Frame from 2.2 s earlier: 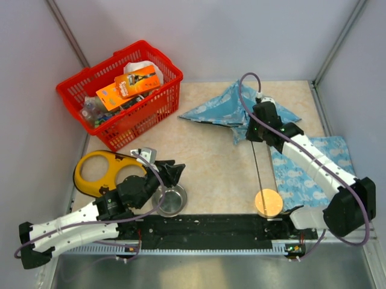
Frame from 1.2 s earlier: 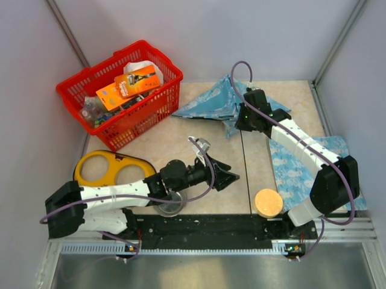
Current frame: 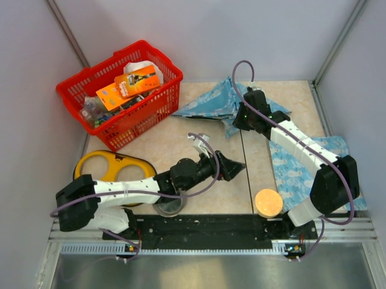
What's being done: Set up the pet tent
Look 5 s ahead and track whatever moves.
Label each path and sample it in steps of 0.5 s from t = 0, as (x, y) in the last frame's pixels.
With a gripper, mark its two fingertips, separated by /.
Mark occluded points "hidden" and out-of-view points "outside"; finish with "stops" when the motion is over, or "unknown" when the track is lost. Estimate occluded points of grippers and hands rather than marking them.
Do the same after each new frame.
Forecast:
blue patterned pet tent: (229, 106) (229, 106) (234, 98) (260, 79) (249, 101) (254, 109) (255, 111) (253, 116) (253, 117) (247, 117) (229, 117)
thin black tent pole: (243, 146) (242, 146) (243, 145) (248, 131) (238, 144) (239, 147) (240, 148) (241, 150) (240, 155) (237, 161) (233, 167)
robot's left gripper: (232, 161)/(244, 164) (239, 158)/(251, 161) (244, 164)/(244, 164) (242, 156)/(242, 156) (235, 156)/(235, 156) (233, 156)/(233, 156) (234, 153)/(234, 153) (220, 152)/(220, 152) (191, 150)/(204, 149) (179, 148)/(198, 146) (173, 147)/(191, 144)
robot's right gripper: (233, 124)/(234, 124) (232, 125)/(233, 126) (228, 123)/(236, 125) (228, 116)/(248, 120) (230, 141)/(248, 144) (239, 150)/(251, 151) (233, 168)/(242, 170) (232, 172)/(241, 175) (221, 196)/(234, 196) (217, 200)/(220, 200) (223, 203)/(223, 203)

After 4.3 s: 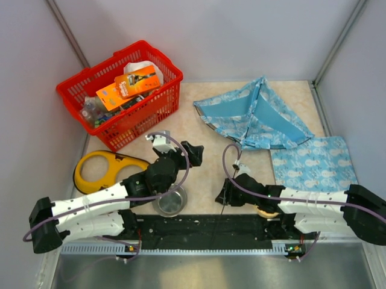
blue patterned pet tent: (253, 117) (235, 117) (218, 116) (216, 109) (213, 102) (211, 95) (211, 89) (210, 90) (210, 93) stops
thin black tent pole: (238, 160) (234, 165) (231, 168) (228, 155) (224, 142) (220, 130) (217, 124) (212, 123) (212, 126) (214, 128) (215, 127)
robot's left gripper: (182, 148)/(201, 146) (173, 147)/(191, 144) (174, 146)/(191, 143) (171, 145)/(188, 142) (169, 144)/(186, 142) (175, 144)/(193, 142) (199, 138)/(213, 142) (219, 149)/(222, 151) (216, 153)/(216, 153) (215, 155)/(215, 155) (219, 153)/(219, 153)
robot's right gripper: (216, 199)/(223, 200) (221, 202)/(221, 202) (231, 198)/(231, 198) (228, 181)/(228, 181) (217, 151)/(218, 151) (213, 134)/(213, 134) (211, 127)/(211, 127) (203, 126)/(204, 126) (205, 127)/(205, 127) (206, 127)/(215, 132) (209, 137)/(214, 138)

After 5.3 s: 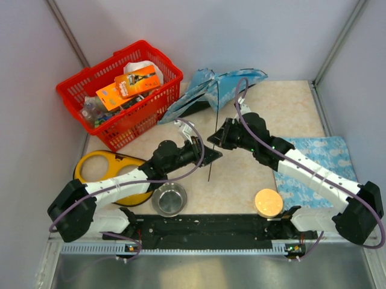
blue patterned pet tent: (210, 94) (210, 95) (211, 94) (211, 94) (211, 95) (213, 106) (211, 111) (212, 115) (213, 118) stops
thin black tent pole: (216, 127) (217, 130) (217, 128) (216, 126) (215, 126) (216, 131) (215, 133) (214, 125) (212, 116) (208, 117) (204, 119)
robot's left gripper: (219, 152)/(221, 152) (195, 136)/(205, 138) (196, 132)/(208, 131) (211, 114)/(222, 114) (216, 108)/(216, 108) (215, 124)/(215, 124) (214, 141)/(214, 141) (218, 159)/(218, 159) (210, 167)/(210, 167) (207, 171)/(207, 171) (208, 171)/(208, 171)
robot's right gripper: (209, 139)/(209, 139) (212, 145)/(212, 145) (210, 136)/(210, 136) (207, 133)/(207, 133) (206, 131)/(206, 131) (209, 138)/(209, 138) (209, 146)/(209, 146) (206, 135)/(206, 135) (203, 131)/(203, 131) (199, 134)/(199, 134) (196, 133)/(196, 133)

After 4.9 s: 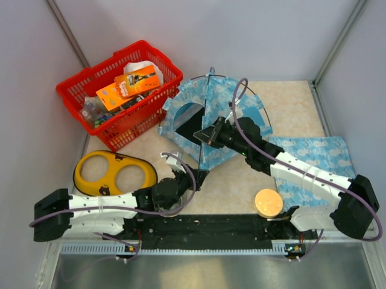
blue patterned pet tent: (214, 120) (213, 123) (212, 126) (212, 128) (213, 129) (216, 128) stops
thin black tent pole: (204, 118) (209, 122) (213, 126) (215, 128) (215, 129) (219, 128) (223, 127) (223, 127) (223, 126) (223, 126) (219, 127)
robot's left gripper: (208, 171)/(208, 171) (205, 173)/(205, 173) (199, 176)/(199, 176) (200, 178)/(200, 178) (199, 180)/(199, 180) stops
robot's right gripper: (196, 134)/(196, 134) (193, 135)/(193, 135) (192, 150)/(197, 149) (196, 164)/(202, 163) (191, 170)/(191, 170) (197, 167)/(197, 167) (201, 159)/(201, 159) (202, 157)/(202, 157) (201, 155)/(201, 155) (201, 155)/(201, 155) (198, 157)/(198, 157)

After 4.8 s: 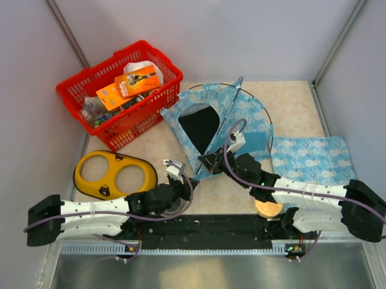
blue patterned pet tent: (218, 126) (217, 129) (215, 131) (221, 136) (225, 137) (225, 135) (226, 117) (240, 115) (248, 117) (243, 115) (230, 111)
thin black tent pole: (221, 126) (216, 128) (210, 129) (211, 133) (223, 134) (225, 132) (239, 106) (257, 105) (265, 109) (261, 104) (245, 96)
robot's left gripper: (198, 181)/(198, 181) (197, 183)/(197, 183) (195, 186)/(195, 186) (188, 179)/(194, 182) (171, 175)/(181, 177) (165, 173)/(176, 174) (163, 173)/(175, 175) (163, 173)/(174, 174) (163, 173)/(175, 174) (162, 173)/(174, 175) (160, 172)/(172, 173)
robot's right gripper: (200, 155)/(200, 155) (196, 159)/(196, 159) (193, 164)/(194, 164) (201, 174)/(201, 174) (208, 171)/(224, 168) (217, 133)/(231, 133) (230, 107)/(230, 107) (257, 91)/(259, 90) (253, 92)/(264, 87) (253, 88)/(253, 88) (240, 86)/(244, 83)

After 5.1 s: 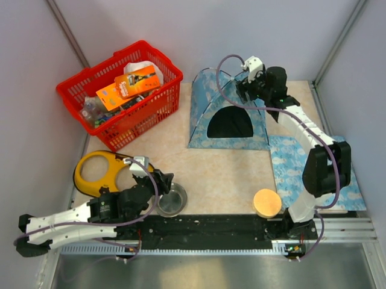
blue patterned square mat: (315, 173) (315, 173) (315, 173) (315, 173) (313, 167) (308, 153) (289, 139) (254, 149) (238, 152) (230, 155) (222, 157)
robot's left gripper: (159, 172)/(172, 173) (161, 172)/(173, 173) (164, 174)/(176, 176) (163, 174)/(174, 176) (163, 174)/(174, 176) (166, 175)/(177, 177) (177, 174)/(190, 180) (202, 158)/(218, 168) (205, 153)/(221, 160) (209, 151)/(209, 151) (191, 157)/(191, 157)
robot's right gripper: (237, 91)/(251, 81) (266, 98)/(289, 101) (275, 162)/(295, 170) (270, 164)/(290, 170) (285, 162)/(285, 162) (293, 131)/(293, 131) (283, 130)/(284, 130) (238, 139)/(239, 140) (213, 144)/(214, 144) (211, 142)/(225, 146) (245, 150)/(262, 155)

